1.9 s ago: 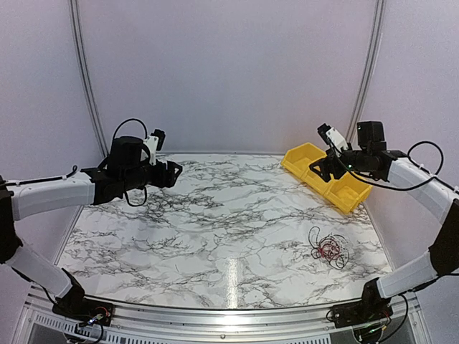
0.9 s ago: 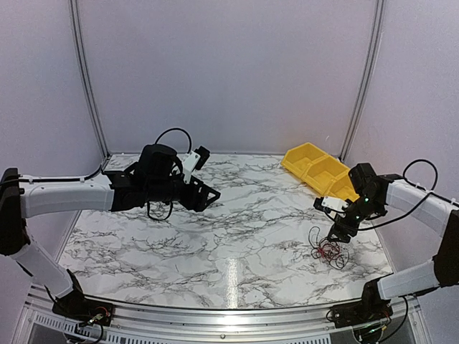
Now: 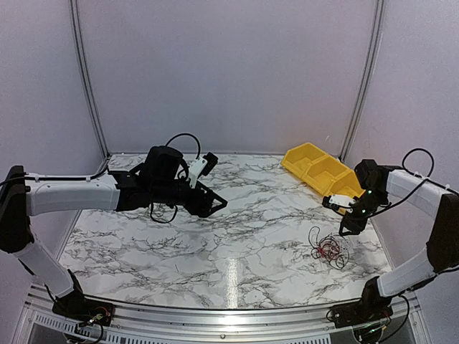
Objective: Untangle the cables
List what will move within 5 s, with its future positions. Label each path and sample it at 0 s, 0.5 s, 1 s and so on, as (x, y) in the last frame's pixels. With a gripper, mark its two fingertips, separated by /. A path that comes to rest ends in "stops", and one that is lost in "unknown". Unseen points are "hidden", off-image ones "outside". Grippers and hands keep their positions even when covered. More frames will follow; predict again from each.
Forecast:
white cable: (332, 250) (333, 249) (302, 245) (273, 238) (260, 232) (260, 231) (260, 232) (261, 230) (262, 228) (264, 198) (268, 143)
black cable: (326, 247) (326, 247) (298, 249) (267, 244) (250, 237) (250, 237) (250, 237) (250, 237) (250, 237) (243, 239) (240, 239)
red cable: (328, 249) (328, 249) (305, 252) (275, 249) (256, 244) (256, 244) (256, 244) (256, 244) (256, 244) (253, 244) (251, 244)
dark green cable: (334, 252) (334, 252) (309, 248) (280, 241) (264, 236) (264, 236) (264, 236) (264, 236) (265, 236) (258, 233) (255, 232)
robot's left gripper: (212, 194)/(226, 205) (214, 197)/(228, 207) (211, 191)/(227, 200) (220, 203)/(238, 212) (241, 206)/(258, 211) (246, 204)/(262, 205) (237, 206)/(253, 208) (255, 209)/(270, 211) (253, 218)/(266, 219) (252, 222)/(263, 223) (250, 226)/(260, 227)
robot's right gripper: (341, 233)/(345, 223) (340, 232)/(341, 230) (303, 231)/(303, 231) (263, 208)/(263, 208) (261, 214)/(261, 214) (264, 208)/(264, 208) (263, 212)/(263, 212) (265, 206)/(265, 206) (265, 205)/(265, 205) (263, 163)/(263, 163) (280, 96)/(280, 96)

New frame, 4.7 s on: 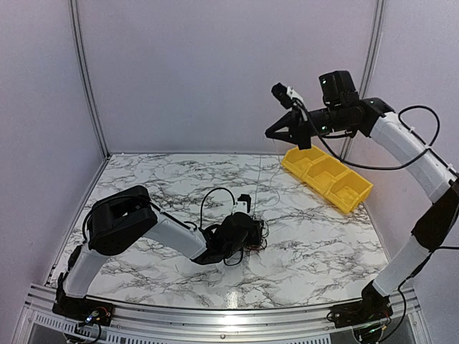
white cable: (265, 183) (276, 128) (287, 113) (287, 139) (294, 155) (303, 138) (307, 142) (308, 131) (310, 139) (310, 151) (310, 155)
robot's left gripper: (252, 223)/(262, 224) (251, 226)/(259, 227) (253, 227)/(258, 228) (247, 229)/(260, 232) (240, 199)/(260, 206) (223, 166)/(243, 168) (197, 176)/(214, 178) (198, 172)/(215, 174) stops
robot's right gripper: (266, 135)/(266, 135) (282, 97)/(282, 97) (322, 49)/(322, 49) (299, 124)/(299, 124) (302, 118)/(302, 118) (316, 103)/(316, 103) (318, 111)/(318, 111) (323, 99)/(323, 99) (324, 105)/(324, 105) (327, 125)/(327, 125) (329, 133)/(329, 133)

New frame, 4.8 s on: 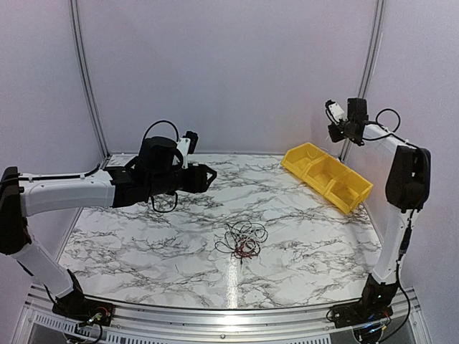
white cable: (312, 154) (307, 156) (304, 158) (303, 159) (303, 160) (303, 160) (303, 160) (303, 160) hidden (303, 160) (303, 160)
robot's left gripper: (199, 172)/(216, 174) (199, 172)/(216, 175) (199, 173)/(216, 175) (200, 174)/(217, 176) (201, 176)/(217, 178) (201, 176)/(217, 178) (199, 177)/(223, 182) (205, 160)/(227, 174) (167, 177)/(195, 180) (200, 221)/(214, 225) (214, 228)/(224, 230)
robot's right gripper: (331, 130)/(331, 130) (319, 143)/(319, 142) (303, 141)/(303, 141) (305, 148)/(305, 148) (302, 154)/(309, 150) (304, 137)/(311, 135) (295, 171)/(299, 164) (263, 213)/(264, 205) (241, 205)/(241, 197) (248, 232)/(248, 222) (248, 232)/(249, 224)

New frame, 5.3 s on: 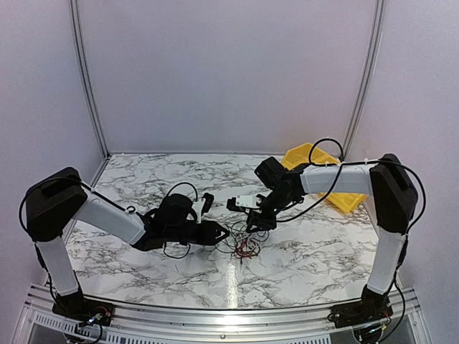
black cable: (236, 240) (235, 240) (233, 239) (227, 235) (209, 209) (184, 176) (177, 196) (181, 223) (173, 200) (167, 156) (177, 165)
red cable: (247, 249) (247, 249) (246, 249) (241, 246) (234, 239) (229, 228) (227, 228) (226, 231) (228, 231) (232, 230) (236, 227)
dark green cable: (251, 234) (251, 234) (251, 234) (250, 233) (250, 230) (251, 226) (251, 227) (252, 228) (252, 229) (254, 228) (258, 226)
robot's left gripper: (220, 233)/(228, 234) (232, 231)/(232, 231) (233, 226)/(234, 226) (225, 220)/(225, 220) (202, 187)/(202, 186) (150, 143)/(151, 143) (163, 175)/(163, 175) (167, 199)/(167, 199) (158, 190)/(158, 190) (124, 77)/(124, 77) (129, 69)/(130, 69)
robot's right gripper: (248, 231)/(248, 224) (248, 234)/(248, 223) (244, 231)/(246, 217) (245, 236)/(248, 227) (248, 228)/(250, 221) (248, 225)/(251, 219) (251, 225)/(255, 215) (226, 226)/(228, 211) (220, 234)/(222, 222) (229, 226)/(232, 218) (235, 223)/(239, 214)

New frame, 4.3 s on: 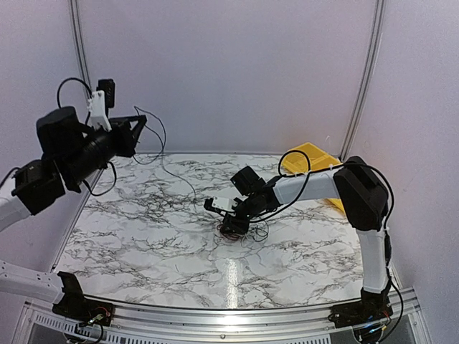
black cable: (164, 153) (174, 162) (184, 171) (195, 192) (190, 190) (186, 187) (186, 185) (187, 184) (189, 181) (219, 159) (277, 131)
red cable: (230, 231) (235, 228) (239, 225) stops
dark green cable: (253, 229) (257, 227) (260, 224) stops
robot's left gripper: (144, 119)/(144, 119) (105, 45)/(105, 45) (183, 124)/(183, 124) (198, 165)/(198, 165) (195, 162)/(195, 162) (187, 155)/(187, 155) (186, 153)/(186, 153) (187, 154)/(187, 154) (187, 155)/(188, 155) (172, 152)/(189, 155) (174, 153)/(191, 156)
robot's right gripper: (224, 231)/(226, 222) (233, 223)/(236, 214) (239, 196)/(244, 183) (238, 184)/(241, 170) (210, 185)/(212, 173) (193, 195)/(196, 186) (188, 188)/(190, 183) (193, 175)/(194, 173) (188, 183)/(188, 183) (235, 141)/(235, 141) (290, 118)/(290, 117)

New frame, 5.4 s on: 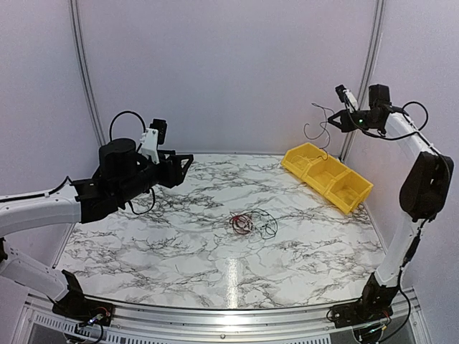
black cable: (320, 131) (328, 144) (337, 124) (332, 131) (329, 151) (329, 165) (327, 170) stops
robot's left gripper: (175, 154)/(192, 158) (177, 155)/(195, 160) (178, 157)/(197, 162) (179, 157)/(197, 163) (179, 157)/(198, 163) (179, 159)/(199, 165) (180, 160)/(199, 166) stops
robot's right gripper: (328, 121)/(328, 121) (339, 136)/(339, 136) (346, 111)/(346, 111) (344, 119)/(344, 119) (337, 144)/(337, 144) (337, 162)/(337, 162) (331, 169)/(331, 169) (330, 177)/(330, 176) (330, 169)/(335, 167) (324, 163)/(330, 159) (325, 165)/(325, 165)

